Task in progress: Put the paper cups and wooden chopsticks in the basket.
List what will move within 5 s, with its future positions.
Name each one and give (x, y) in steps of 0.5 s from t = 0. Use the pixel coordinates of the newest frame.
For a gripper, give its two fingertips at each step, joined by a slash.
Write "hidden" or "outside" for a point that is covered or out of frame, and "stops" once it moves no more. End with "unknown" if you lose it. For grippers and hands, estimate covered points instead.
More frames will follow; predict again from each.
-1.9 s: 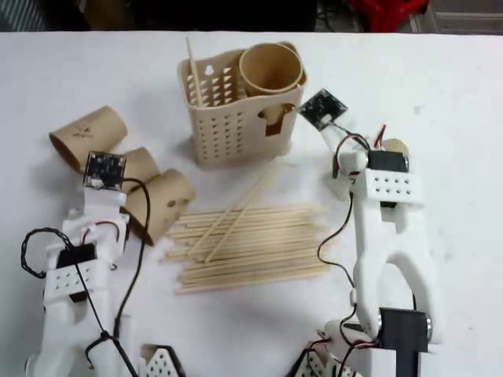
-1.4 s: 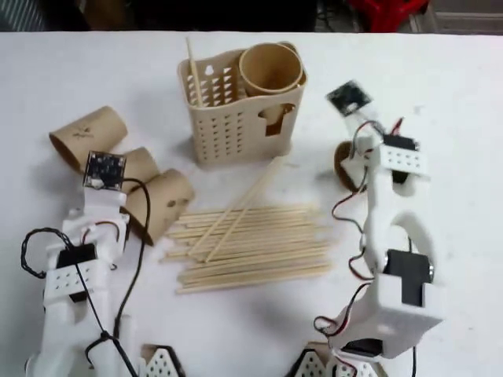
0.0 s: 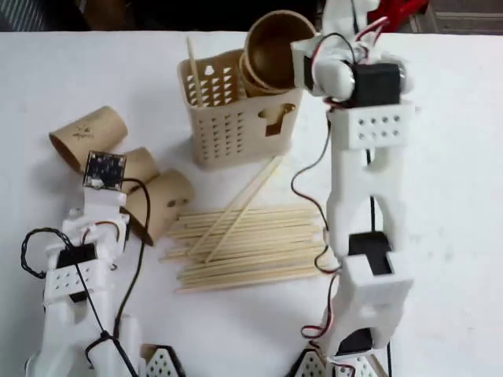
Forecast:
beige plastic basket: (242, 108) (242, 108) (241, 109) (241, 111) (240, 113) (239, 115) (241, 115) (252, 114) (261, 107) stops
brown paper cup: (270, 78) (269, 78) (268, 78) (267, 84) (268, 92) (268, 101) (270, 101) (280, 92) (288, 83) (291, 82) (290, 87)
brown paper cup: (279, 53) (274, 61) (269, 70) (268, 79) (268, 88) (269, 98) (271, 97) (281, 87) (289, 78) (292, 77) (291, 83)
wooden chopstick: (197, 90) (211, 90) (225, 90) (230, 93) (229, 98) (229, 104) (231, 104) (242, 97) (251, 87) (253, 84) (252, 89)
wooden chopstick: (244, 210) (244, 210) (244, 210) (244, 210) (243, 211) (242, 211) (242, 211) (246, 214) (244, 213) (237, 207) (233, 203)
right gripper: (303, 60)/(314, 58) (295, 66)/(307, 64) (288, 72)/(300, 70) (286, 80)/(298, 78) (288, 90)/(300, 88) (290, 99)/(303, 97) (292, 99)/(305, 98) (300, 91)/(313, 89) (304, 80)/(318, 79) (304, 80)/(320, 79) (314, 87)/(336, 86)

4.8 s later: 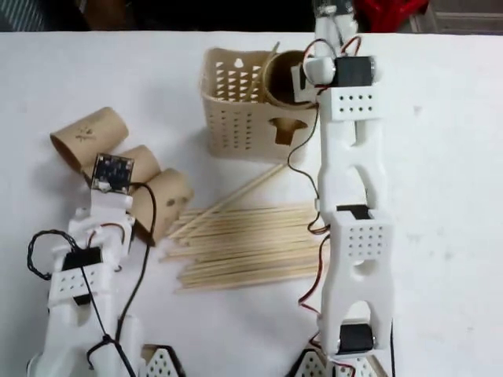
brown paper cup: (90, 139) (89, 139) (89, 139) (88, 137) (85, 133) (85, 130) (83, 120) (81, 110) (79, 100) (66, 93) (70, 57)
left gripper: (106, 198)/(117, 199) (104, 196)/(115, 196) (102, 193)/(113, 194) (87, 186)/(101, 185) (57, 170)/(77, 166) (47, 150)/(75, 142) (61, 136)/(89, 128) (74, 121)/(103, 114) (87, 109)/(115, 103) (76, 100)/(88, 97) (85, 67)/(94, 66)
right gripper: (302, 87)/(322, 86) (332, 87)/(355, 87) (362, 88)/(389, 87) (371, 134)/(395, 131) (350, 233)/(364, 227) (335, 269)/(344, 263) stops

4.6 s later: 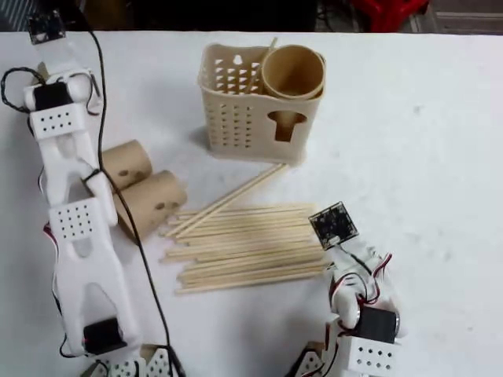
brown paper cup: (63, 91) (72, 49) (220, 49) (253, 64) (269, 62) (282, 63) (291, 72) stops
brown paper cup: (113, 172) (113, 172) (113, 172) (113, 172) (113, 172) (113, 172) (113, 172) (113, 172) (115, 172) (127, 169) (141, 162)
brown paper cup: (147, 206) (147, 206) (147, 206) (147, 206) (147, 206) (147, 206) (147, 206) (147, 206) (147, 206) (154, 204) (163, 199)
left gripper: (72, 97)/(82, 95) (88, 60)/(97, 59) (236, 63)/(244, 68) (267, 78)/(275, 83) (281, 76)/(289, 81) (287, 70)/(300, 78) (204, 69)/(229, 76) (52, 115)/(83, 110) (55, 157)/(83, 148) (91, 151)/(118, 145) (105, 136)/(135, 132)

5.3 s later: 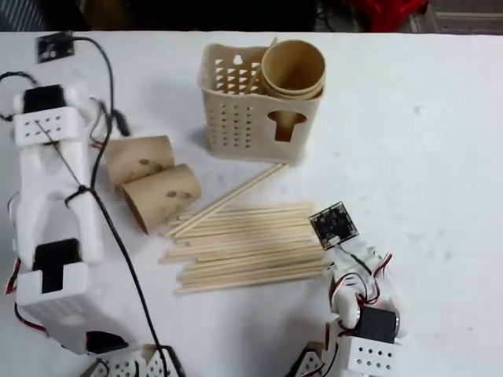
brown paper cup: (139, 161) (138, 159) (171, 157) (218, 161) (211, 154) (198, 138) (132, 77) (218, 43) (264, 55) (279, 61) (290, 65)
left gripper: (97, 140)/(127, 134) (108, 153)/(127, 141) (152, 152)/(173, 147) (214, 149)/(237, 154) (222, 155)/(235, 161) (218, 142)/(226, 146) (151, 89)/(161, 90) (233, 59)/(242, 64) (279, 70)/(287, 76) (289, 68)/(301, 75) (293, 64)/(310, 74)

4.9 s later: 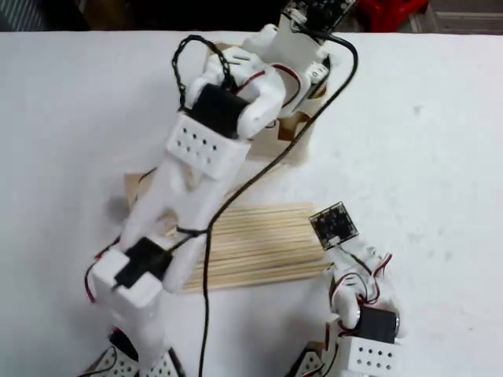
brown paper cup: (289, 63) (295, 72) stops
brown paper cup: (161, 198) (161, 198) (161, 198) (161, 199) (162, 200) (165, 199) (168, 197) (180, 189) (209, 170) (214, 165) (207, 153)
left gripper: (294, 61)/(310, 71) (289, 73)/(310, 86) (178, 84)/(207, 90) (114, 152)/(143, 149) (116, 191)/(140, 188) (100, 196)/(125, 191) (83, 201)/(109, 195) (128, 198)/(152, 198) (198, 162)/(219, 169) (198, 154)/(220, 161) (182, 144)/(200, 149)

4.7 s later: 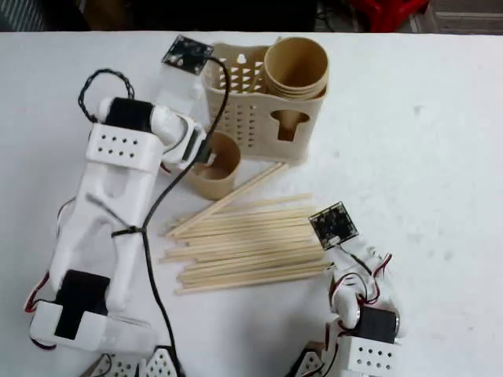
beige plastic basket: (265, 102) (265, 102) (265, 102) (265, 102) (265, 102) (265, 102) (265, 102) (265, 102) (265, 102) (259, 106) (246, 115)
brown paper cup: (294, 83) (294, 83) (294, 83) (294, 83) (294, 83) (294, 83) (294, 83) (294, 83) (294, 83) (289, 90) (277, 107)
brown paper cup: (295, 79) (295, 79) (295, 79) (295, 79) (295, 79) (295, 79) (295, 79) (295, 79) (295, 79) (290, 86) (278, 103)
brown paper cup: (296, 74) (296, 74) (296, 74) (296, 74) (296, 74) (296, 74) (296, 74) (296, 74) (296, 74) (291, 81) (278, 100)
brown paper cup: (296, 70) (296, 70) (296, 70) (296, 70) (296, 70) (296, 70) (296, 70) (296, 70) (296, 70) (291, 77) (279, 96)
brown paper cup: (213, 165) (203, 144) (192, 124) (233, 96) (286, 66) (293, 54) (289, 46) (290, 50) (296, 63) (291, 71) (279, 90)
wooden chopstick: (254, 85) (254, 85) (254, 85) hidden hidden hidden hidden (254, 85) (254, 85) (248, 89) (235, 100)
left gripper: (189, 155)/(210, 160) (177, 137)/(194, 141) (166, 120)/(178, 122) (204, 95)/(214, 97) (254, 68)/(264, 72) (262, 54)/(272, 58) (259, 43)/(269, 46) (247, 35)/(262, 39) (219, 49)/(240, 53) (196, 78)/(214, 80) (186, 89)/(200, 91)

